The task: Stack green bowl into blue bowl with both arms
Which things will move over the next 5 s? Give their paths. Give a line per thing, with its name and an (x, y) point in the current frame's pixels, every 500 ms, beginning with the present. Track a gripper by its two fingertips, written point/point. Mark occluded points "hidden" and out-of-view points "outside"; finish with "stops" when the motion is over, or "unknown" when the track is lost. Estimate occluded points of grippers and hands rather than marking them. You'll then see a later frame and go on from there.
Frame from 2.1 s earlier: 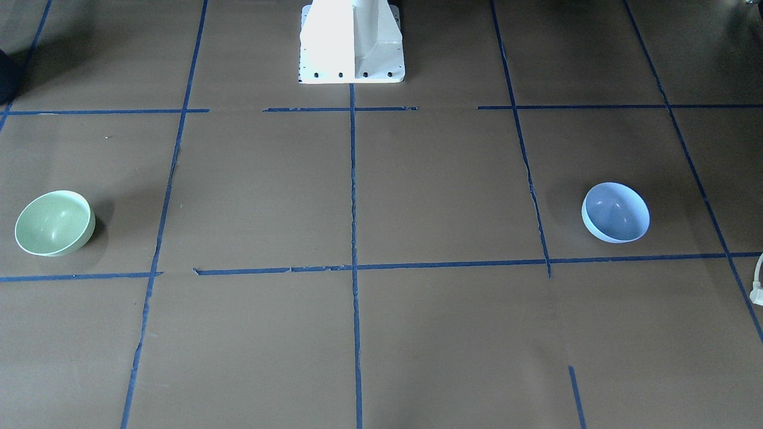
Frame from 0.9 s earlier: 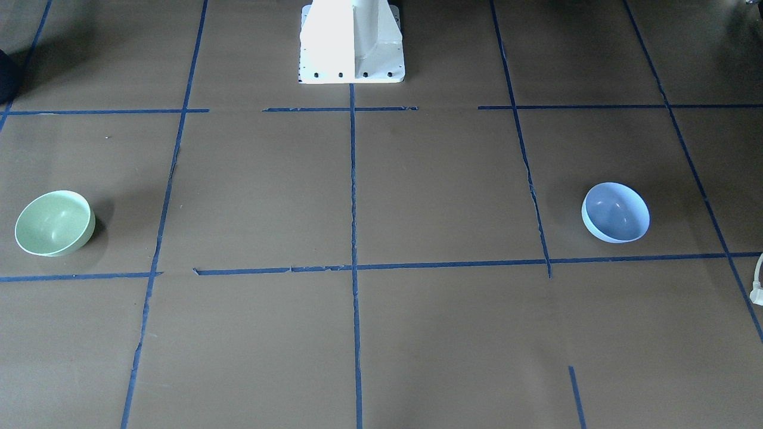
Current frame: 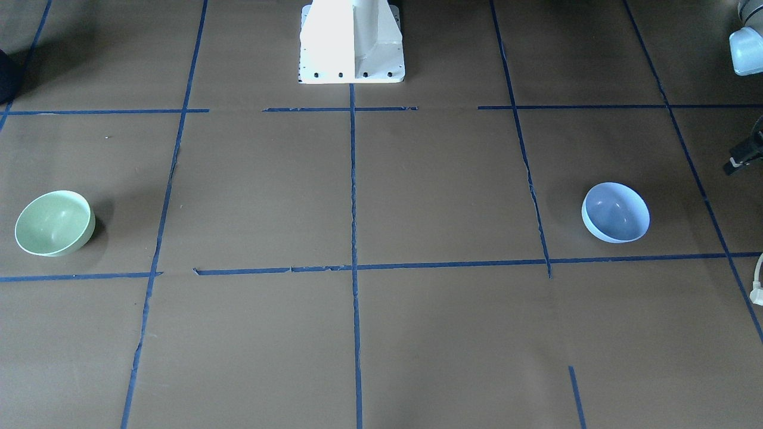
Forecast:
blue bowl: (615, 213) (615, 213) (615, 213) (614, 213) (590, 212) (512, 206) (434, 201) (379, 197) (359, 197) stops
robot's left gripper: outside/(725, 170) (718, 191)/(680, 194) (677, 199)/(641, 201) (650, 206)/(618, 208) (625, 210)/(622, 210) (573, 217)/(571, 217) (454, 206)/(452, 206) (406, 197)/(404, 197) (387, 199)/(384, 199) (381, 199)/(379, 199) (389, 199)/(369, 198)

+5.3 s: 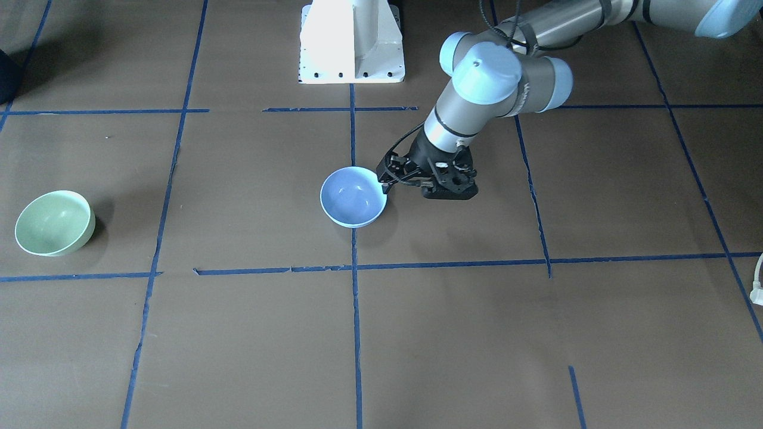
green bowl: (55, 223) (55, 223) (57, 223) (60, 223) (121, 214) (227, 199) (298, 186) (354, 177) (355, 184) (356, 190) (356, 194)
robot's left gripper: (420, 194)/(383, 192) (511, 177)/(470, 179) (562, 165)/(520, 167) (571, 156)/(529, 156) (589, 155)/(545, 155) (670, 149)/(622, 144) (705, 142)/(656, 135) stops
robot's right gripper: outside outside (41, 216)/(3, 219) (44, 226)/(23, 227) (61, 222)/(59, 222) (198, 205)/(197, 206) (303, 183)/(301, 183) (328, 177)/(326, 177) (328, 177)/(327, 177) (330, 182)/(328, 181) (337, 186)/(326, 184)

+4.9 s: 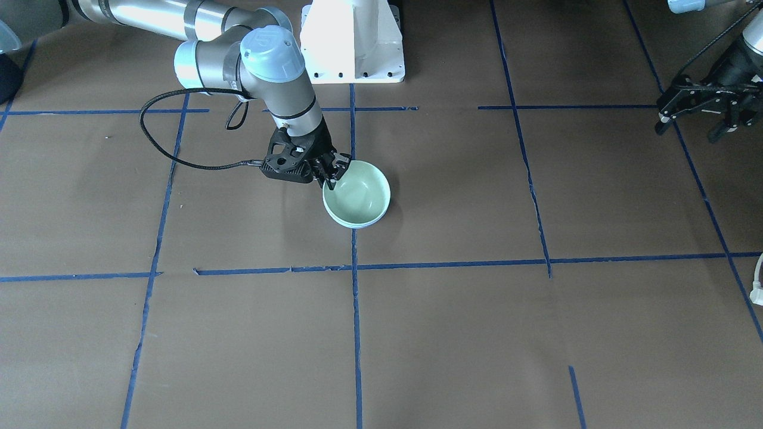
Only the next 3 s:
robot's left gripper: (706, 139)/(657, 132) (706, 138)/(658, 131) (741, 136)/(691, 127) outside/(754, 126) outside stops
robot's right gripper: (335, 186)/(327, 184) (329, 175)/(297, 170) (197, 160)/(152, 156) (20, 155)/outside outside outside outside

